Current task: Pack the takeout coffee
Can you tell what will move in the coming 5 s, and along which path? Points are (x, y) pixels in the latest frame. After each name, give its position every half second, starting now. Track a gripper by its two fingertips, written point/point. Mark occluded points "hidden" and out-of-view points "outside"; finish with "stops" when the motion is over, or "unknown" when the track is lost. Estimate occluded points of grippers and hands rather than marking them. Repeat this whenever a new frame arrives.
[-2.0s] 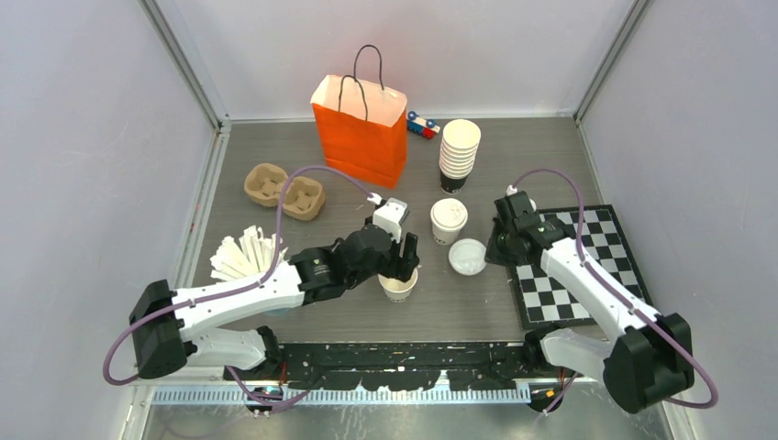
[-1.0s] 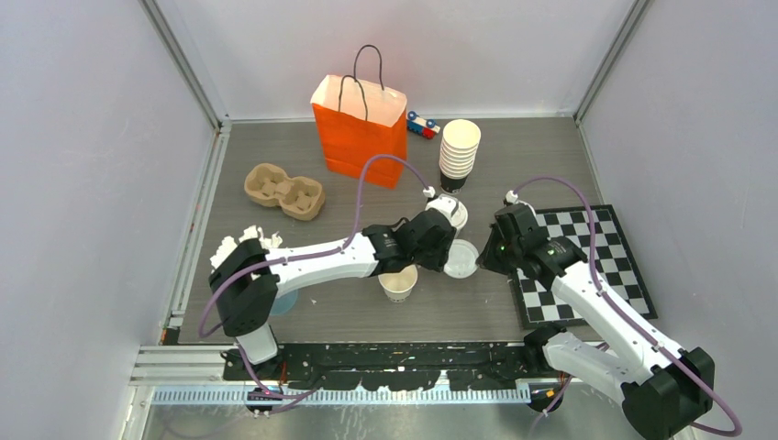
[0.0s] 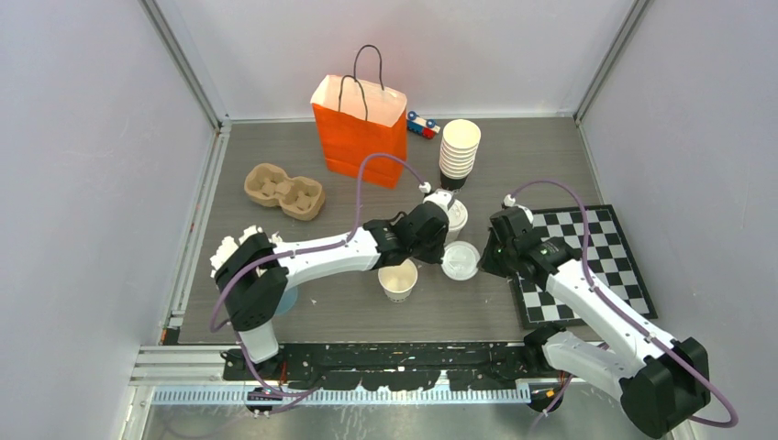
white plastic lid: (459, 260) (459, 264) (456, 264) (456, 259) (460, 260) (464, 260) (462, 261) (465, 260) (470, 255) (468, 258) (453, 278)
white plastic lid: (459, 260) (459, 263) (456, 262) (456, 258) (460, 259) (468, 257) (484, 254) (482, 257) (490, 234) (486, 226) (473, 248)
robot's left gripper: (442, 252)/(443, 252) (440, 260)/(440, 260) (441, 257)/(441, 257) (439, 252)/(440, 252) (441, 252)/(442, 252) (446, 253)/(450, 254) (437, 246)/(452, 249) (399, 226)/(417, 230) (368, 241)/(387, 246) (364, 247)/(382, 254) (353, 248)/(371, 255)
robot's right gripper: (480, 265)/(480, 266) (477, 263)/(492, 269) (478, 259)/(496, 266) (482, 257)/(495, 263) (475, 261)/(482, 264) (489, 263)/(489, 263) (504, 258)/(504, 258) (501, 264)/(501, 264) (511, 232)/(511, 232) (505, 234)/(505, 234) (469, 286)/(469, 286)

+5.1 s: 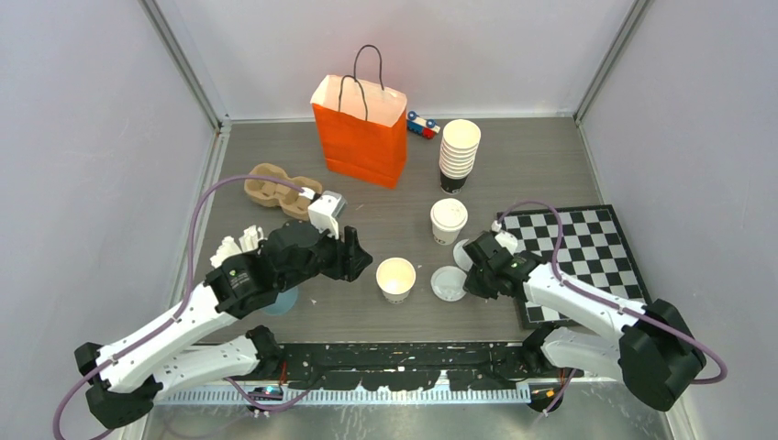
white plastic lid: (449, 283) (464, 265) (449, 258) (430, 253) (420, 248) (414, 244) (420, 250) stops
white plastic lid: (469, 254) hidden (484, 239) hidden hidden hidden (485, 239) stops
robot's left gripper: (353, 249)/(371, 256) (353, 250)/(372, 258) (374, 248)/(394, 256) (396, 247)/(409, 252) (404, 246)/(404, 246) (395, 239)/(395, 239) (406, 249)/(406, 249) stops
robot's right gripper: (468, 288)/(468, 289) (482, 273)/(482, 273) (470, 264)/(471, 264) (447, 256)/(447, 256) (436, 247)/(443, 247) (424, 251)/(445, 227) (425, 290)/(436, 238) (419, 282)/(433, 232) (414, 275)/(428, 227) (417, 277)/(430, 230) (418, 274)/(428, 235)

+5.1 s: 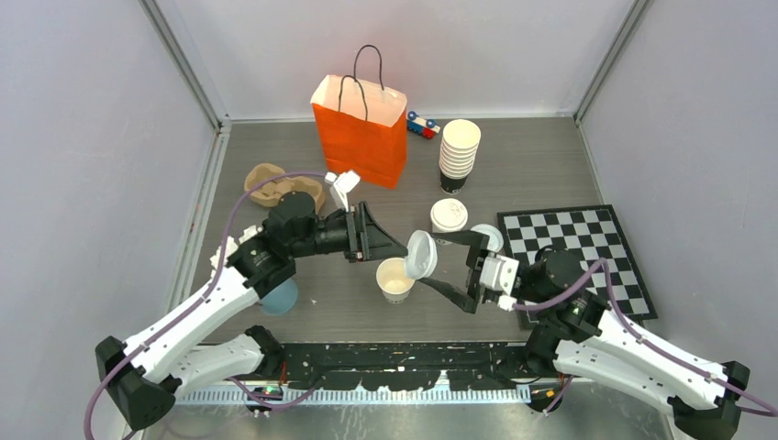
white plastic lid: (421, 254) (422, 234) (415, 245) (402, 259) (401, 267) (399, 269) stops
robot's left gripper: (398, 249)/(406, 248) (348, 232)/(374, 236) (326, 225)/(351, 223) (319, 242)/(343, 240) (315, 246)/(339, 246) stops
robot's right gripper: (415, 273)/(424, 234) (414, 238)/(438, 221) (405, 244)/(434, 236) (387, 260)/(415, 249) (389, 275)/(416, 262) (383, 275)/(410, 262) (381, 274)/(411, 258) (382, 275)/(412, 259) (380, 276)/(409, 261) (374, 280)/(398, 268) (370, 279)/(392, 269)

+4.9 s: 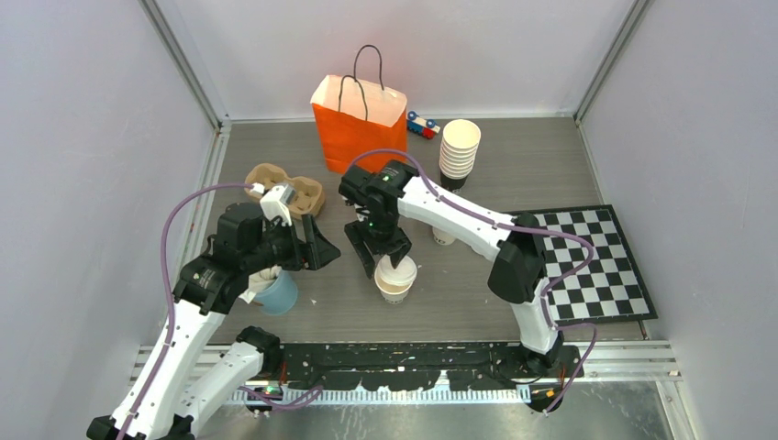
robot's left gripper: (315, 250)/(338, 250) (315, 251)/(338, 252) (325, 257)/(345, 256) (348, 272)/(365, 268) (361, 274)/(376, 268) (361, 274)/(374, 268) (359, 276)/(369, 272) stops
robot's right gripper: (370, 277)/(393, 268) (366, 282)/(387, 272) (379, 263)/(401, 254) (390, 244)/(412, 236) (389, 251)/(409, 245) (385, 266)/(402, 259) (374, 276)/(390, 267) (373, 278)/(389, 268) (371, 283)/(387, 273) (370, 288)/(385, 277) (368, 290)/(384, 279)

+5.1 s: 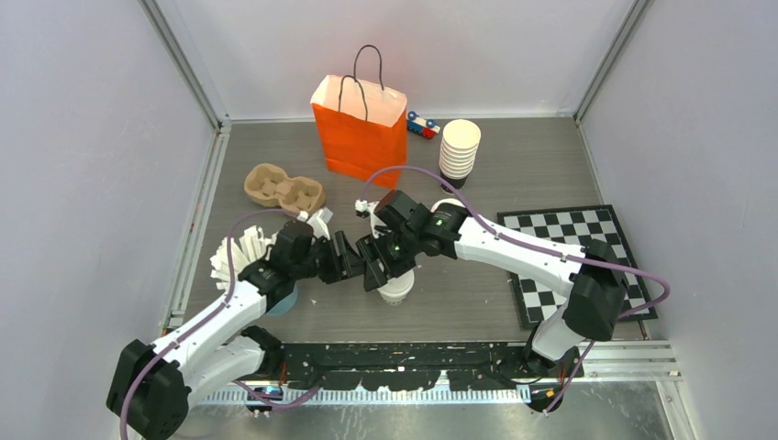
robot's left gripper: (359, 272)/(371, 268) (360, 267)/(375, 264) (365, 270)/(377, 268) (369, 269)/(377, 267) stops
robot's right gripper: (367, 289)/(384, 279) (386, 266)/(405, 258) (400, 261)/(416, 256) (400, 267)/(412, 264) (396, 269)/(407, 266) (395, 267)/(405, 265) (398, 270)/(416, 268) (401, 274)/(419, 277) (397, 281)/(411, 286) stops

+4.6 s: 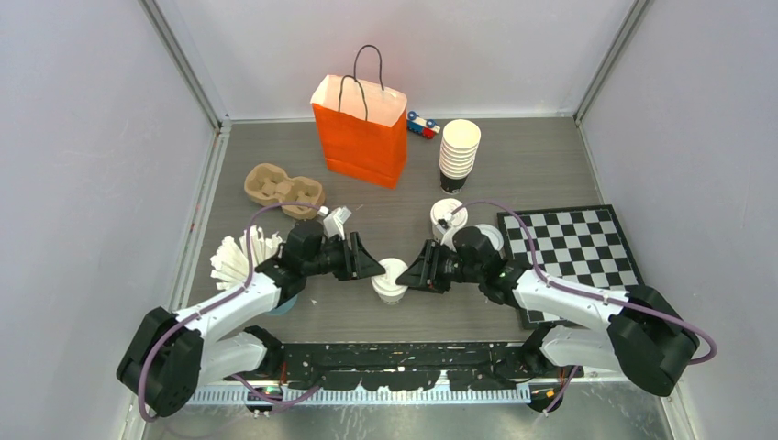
robot's right gripper: (398, 283)/(407, 286) (399, 282)/(406, 284) (398, 274)/(406, 275) (395, 276)/(406, 276) (397, 282)/(414, 287) (387, 284)/(403, 290) (389, 285)/(400, 292) (391, 287)/(399, 292) (401, 276)/(414, 281) (410, 266)/(420, 267) (408, 273)/(415, 273)

